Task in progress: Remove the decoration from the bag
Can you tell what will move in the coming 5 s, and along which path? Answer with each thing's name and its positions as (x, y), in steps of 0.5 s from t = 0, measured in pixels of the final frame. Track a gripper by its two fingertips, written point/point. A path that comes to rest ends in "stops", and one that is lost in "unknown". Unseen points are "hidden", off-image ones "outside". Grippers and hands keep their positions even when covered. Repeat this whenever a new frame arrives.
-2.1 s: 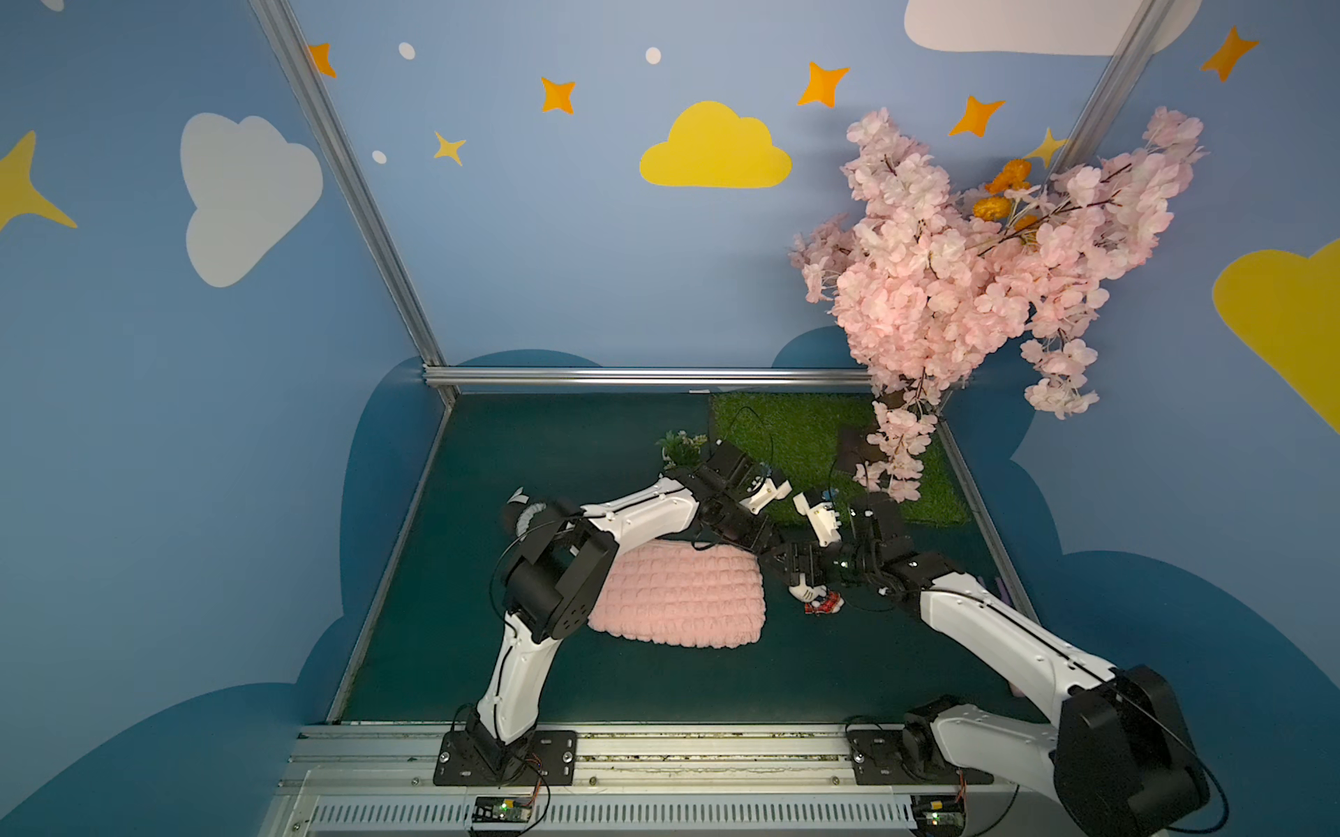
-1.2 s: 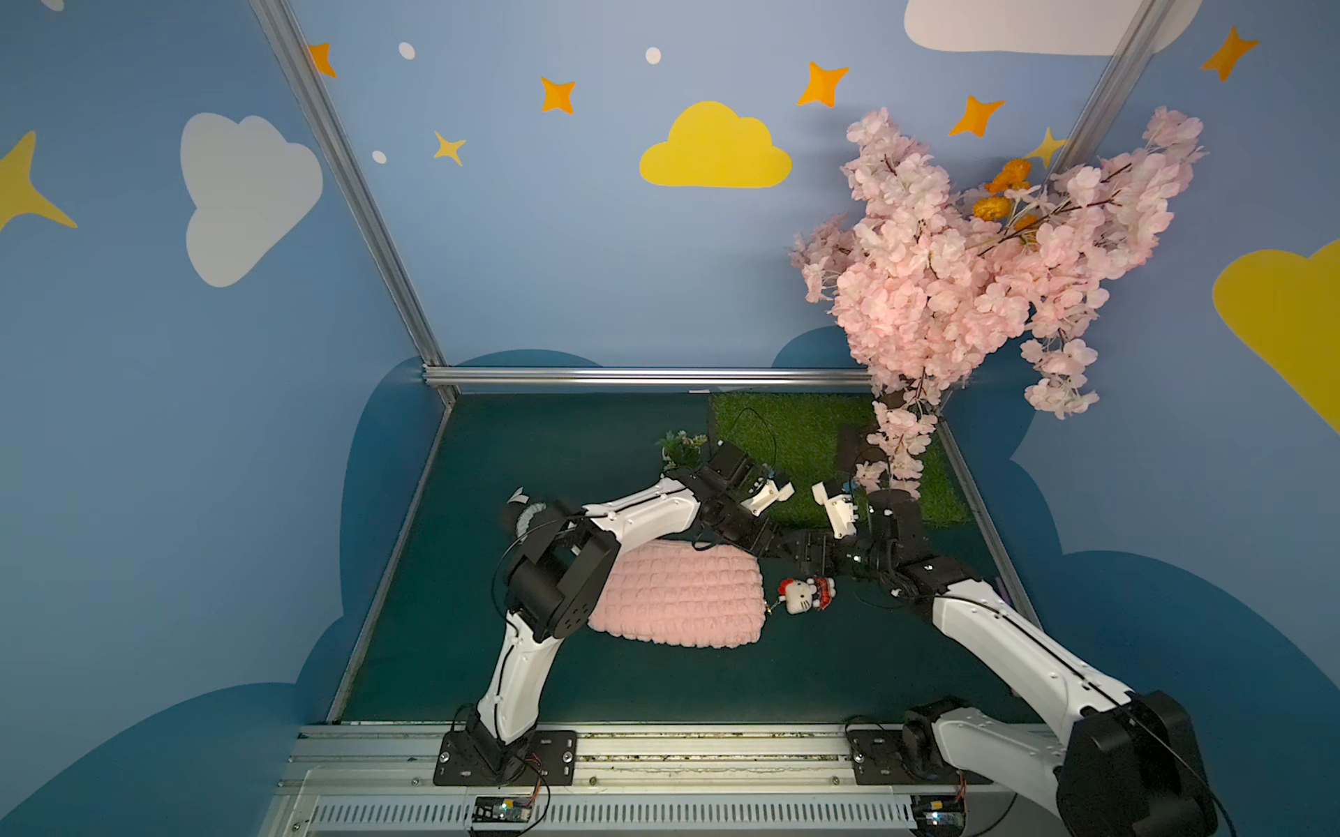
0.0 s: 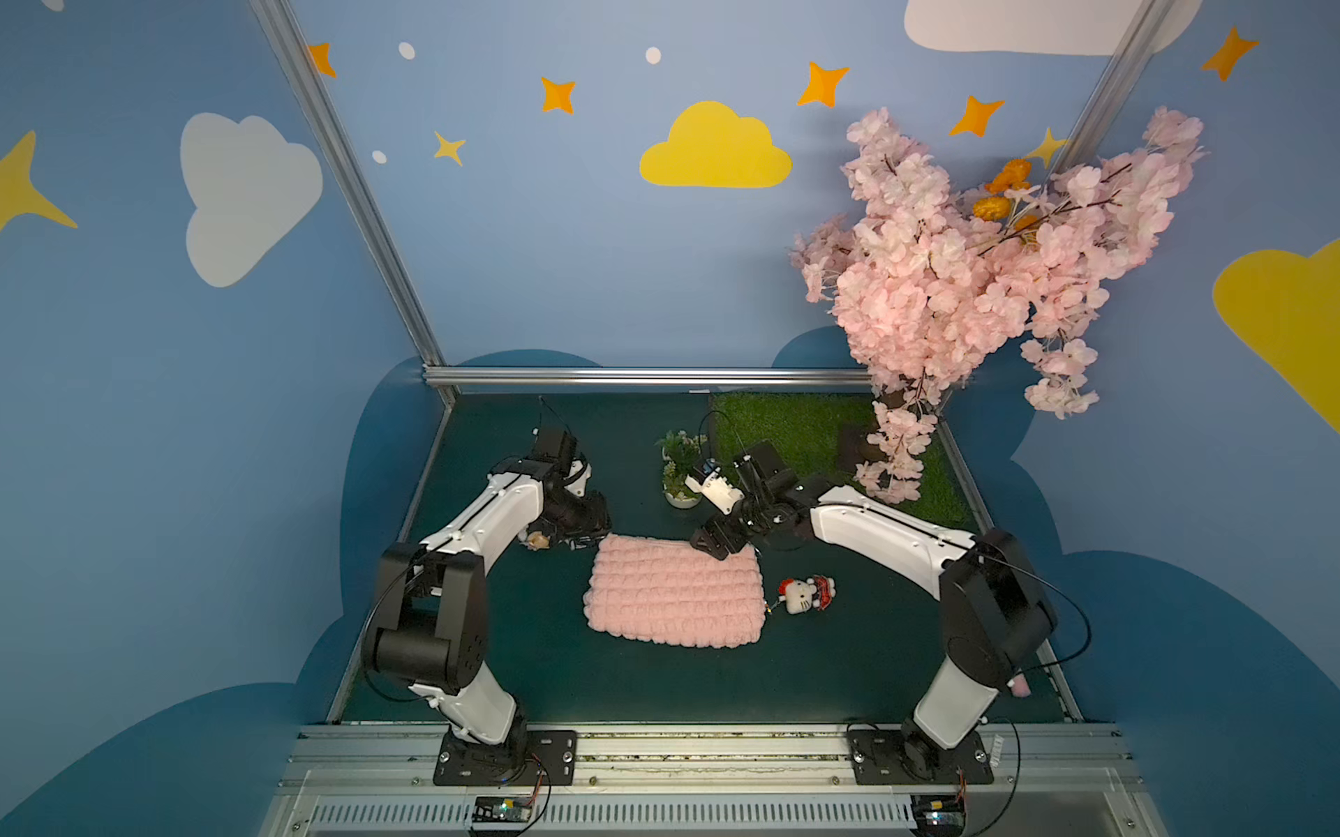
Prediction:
grey penguin plush charm: (532, 521) (532, 521) (532, 521) (532, 521) (534, 520) (540, 517) (566, 519) (586, 512) (603, 506) stops
left gripper: (599, 536)/(609, 517) (557, 561)/(595, 538) (551, 552)/(593, 536) (555, 546)/(593, 531) (567, 539)/(587, 530) (573, 527)/(586, 520) (600, 520)/(607, 512) (603, 507)/(608, 497) (609, 498)/(611, 488) stops
right gripper: (716, 559)/(691, 542) (708, 555)/(683, 540) (706, 557)/(680, 542) (706, 557)/(678, 542) (703, 555)/(676, 539) (695, 548)/(670, 532) (664, 519)/(639, 504) (654, 516)/(628, 504) (644, 523)/(622, 506) (636, 521)/(618, 503) (630, 515)/(618, 500)

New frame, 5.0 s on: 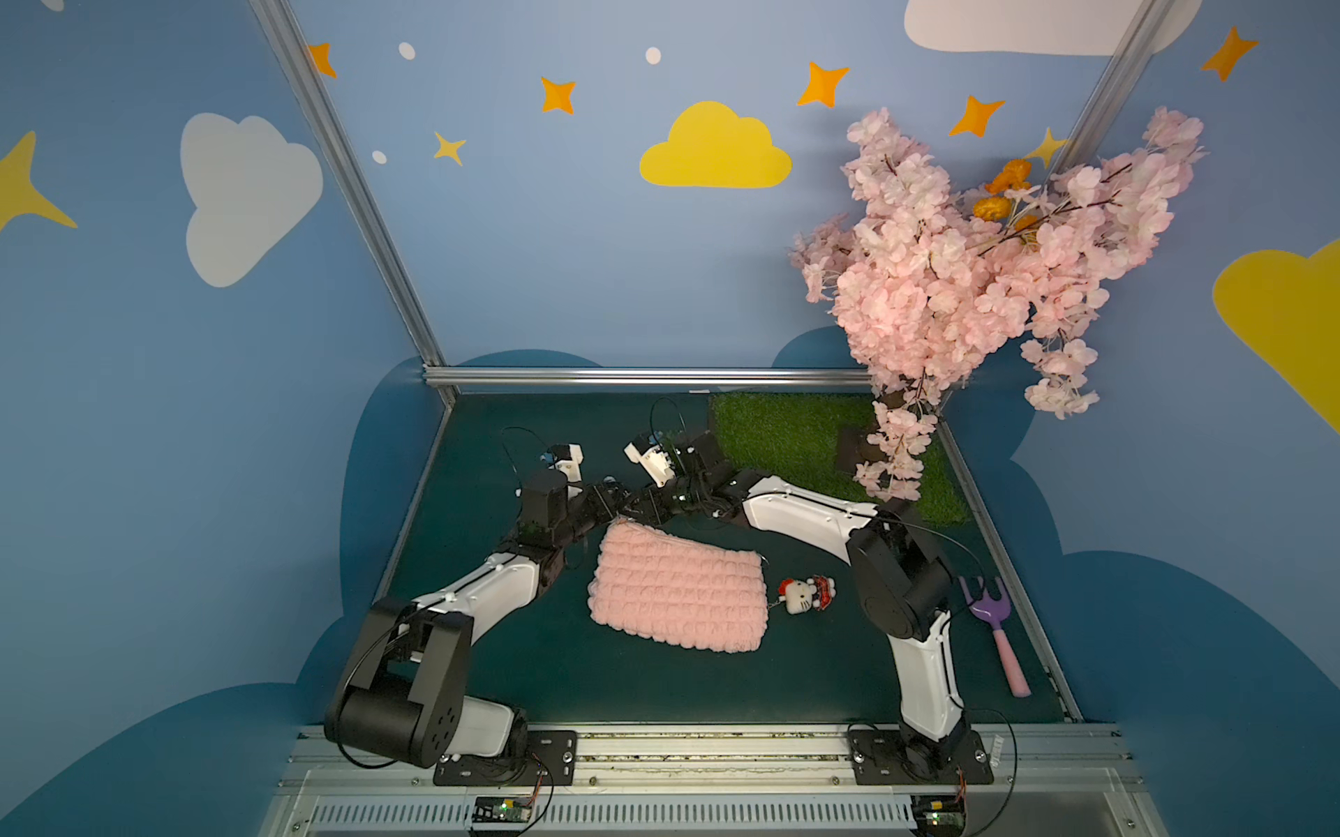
left gripper: (609, 494)/(611, 485) (609, 494)/(611, 485) (609, 494)/(611, 485) (609, 494)/(611, 485) (611, 494)/(614, 485) (614, 492)/(616, 483) (617, 490)/(618, 482) (622, 488)/(622, 479) (626, 494)/(624, 483) (618, 496)/(616, 485) (623, 520)/(621, 509)

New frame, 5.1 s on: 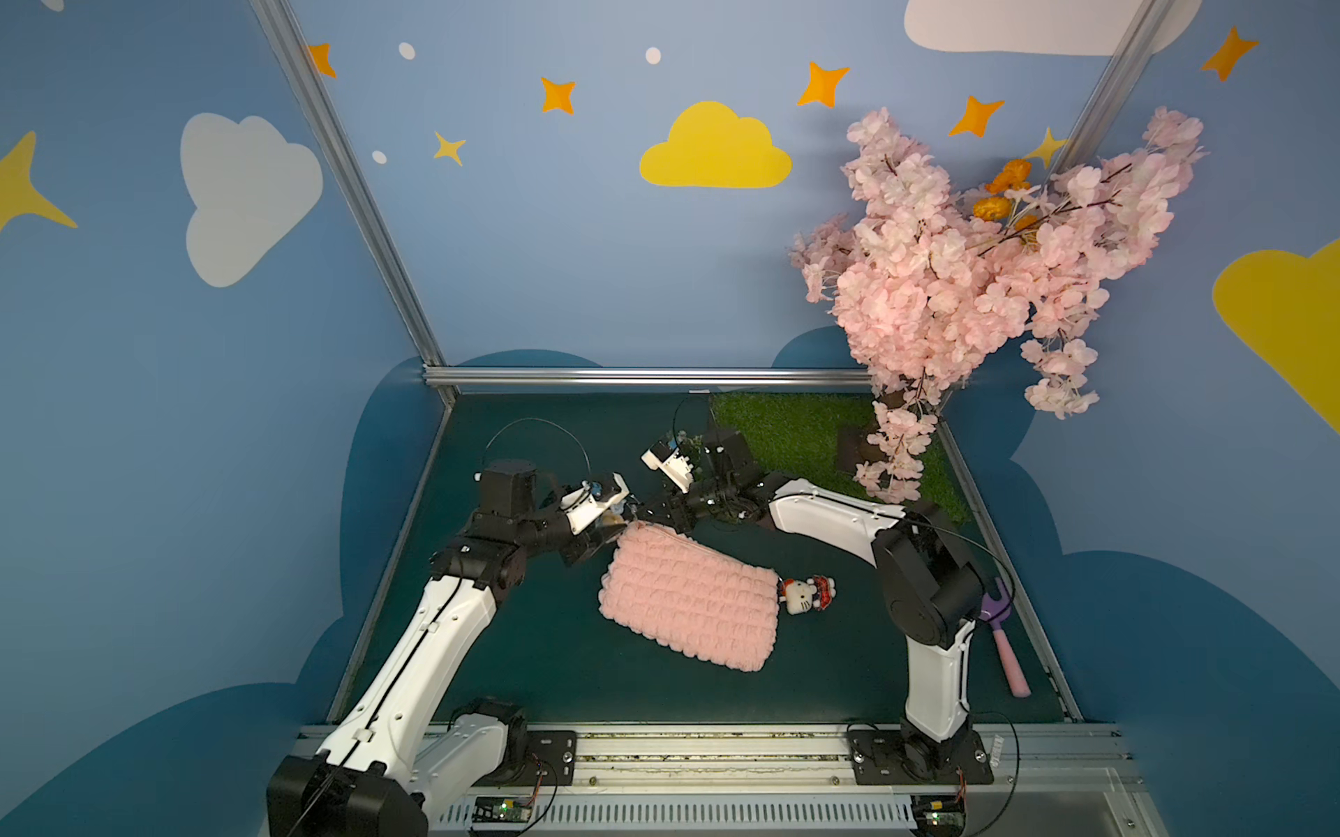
pink fluffy bag: (689, 598) (692, 604) (697, 611) stops
grey penguin plush charm: (603, 521) (615, 536) (622, 536) stops
left gripper: (624, 523)/(622, 513) (649, 537)/(649, 526) (662, 531)/(662, 521) (664, 540)/(667, 530) (671, 543)/(673, 533) (673, 543)/(675, 533) (674, 541)/(676, 531) (675, 539)/(677, 529) stops
right gripper: (639, 517)/(634, 508) (662, 528)/(657, 520) (672, 534)/(668, 525) (675, 536)/(670, 528) (678, 539)/(673, 531) stops

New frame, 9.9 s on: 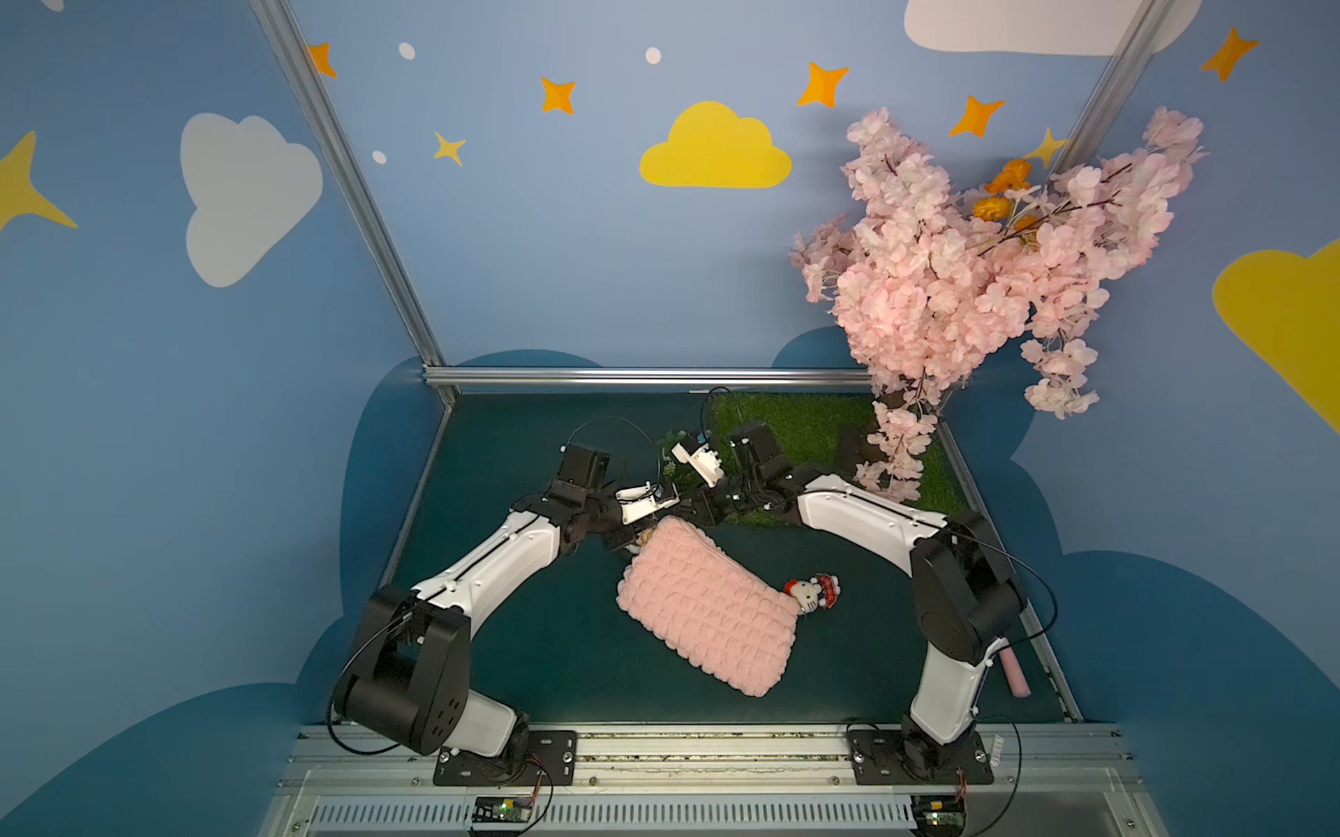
grey penguin plush charm: (632, 527) (630, 527) (630, 525) (631, 525) (632, 525) (624, 528) (605, 551) (589, 588) (593, 577) stops
left gripper: (666, 517)/(664, 506) (645, 531)/(655, 504) (624, 525)/(641, 498) (609, 523)/(625, 493) (622, 548)/(639, 513) (623, 528)/(634, 503) (607, 541)/(620, 524) (591, 564)/(613, 556) (593, 533)/(629, 529) (595, 520)/(632, 522) (595, 515)/(618, 504)
right gripper: (691, 525)/(674, 508) (697, 521)/(676, 504) (714, 513)/(689, 500) (728, 511)/(705, 497) (743, 511)/(724, 492) (752, 515)/(734, 494) (752, 515)/(735, 494) (752, 516)/(736, 495) (758, 526)/(741, 503) (765, 552)/(747, 531) (760, 579)/(745, 563)

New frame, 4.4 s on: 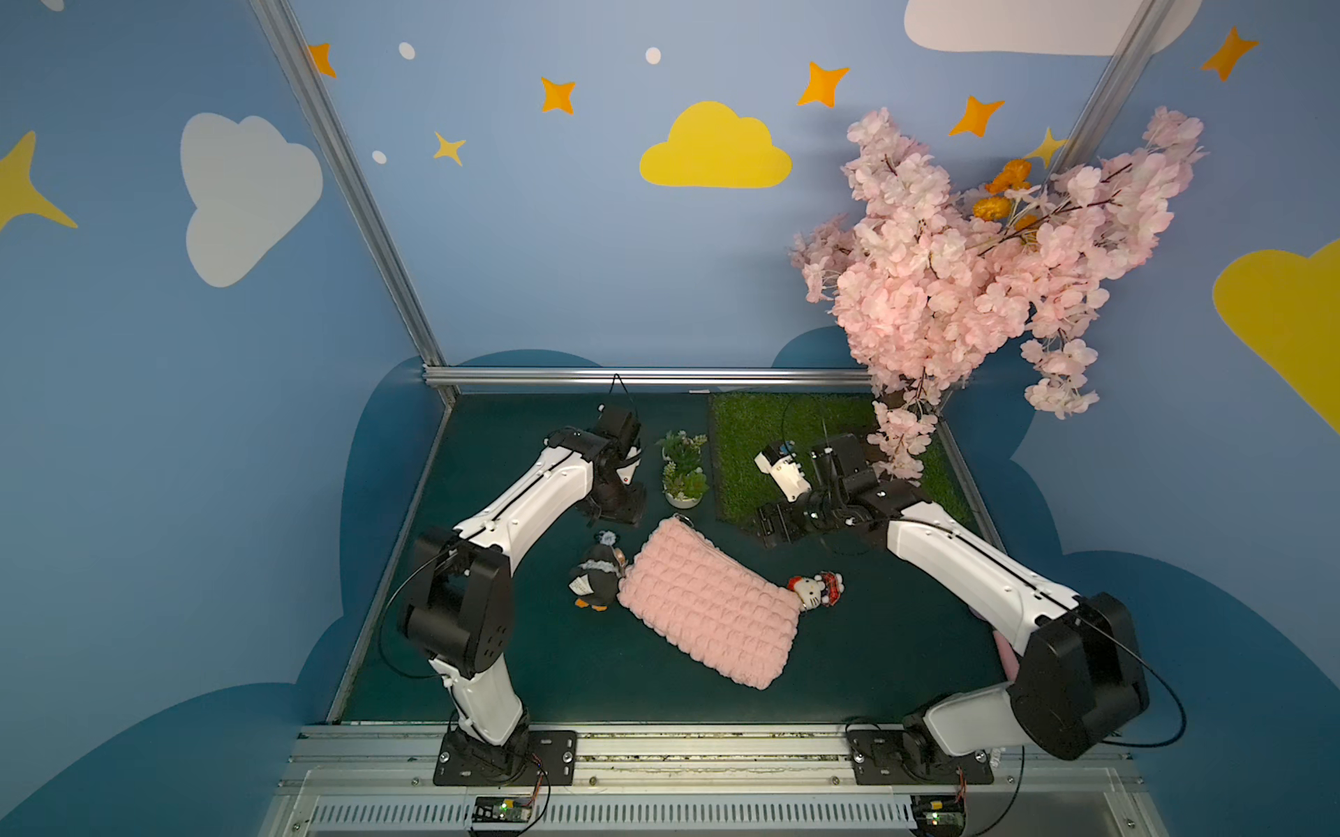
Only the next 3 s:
pink fluffy bag: (710, 603) (707, 599) (705, 596) (695, 587) (685, 578) stops
grey penguin plush charm: (597, 575) (596, 575) (595, 575) (584, 575) (569, 575) stops
left gripper: (595, 521)/(634, 525) (595, 516)/(620, 508) (595, 511)/(606, 490) (594, 518)/(598, 491) (587, 529)/(589, 498) (555, 547)/(559, 514) (552, 556)/(553, 524)
right gripper: (766, 546)/(747, 525) (761, 573)/(746, 557) (756, 600)/(744, 588) (744, 589)/(734, 579) (737, 558)/(727, 545) (795, 563)/(784, 538) (855, 565)/(850, 538)

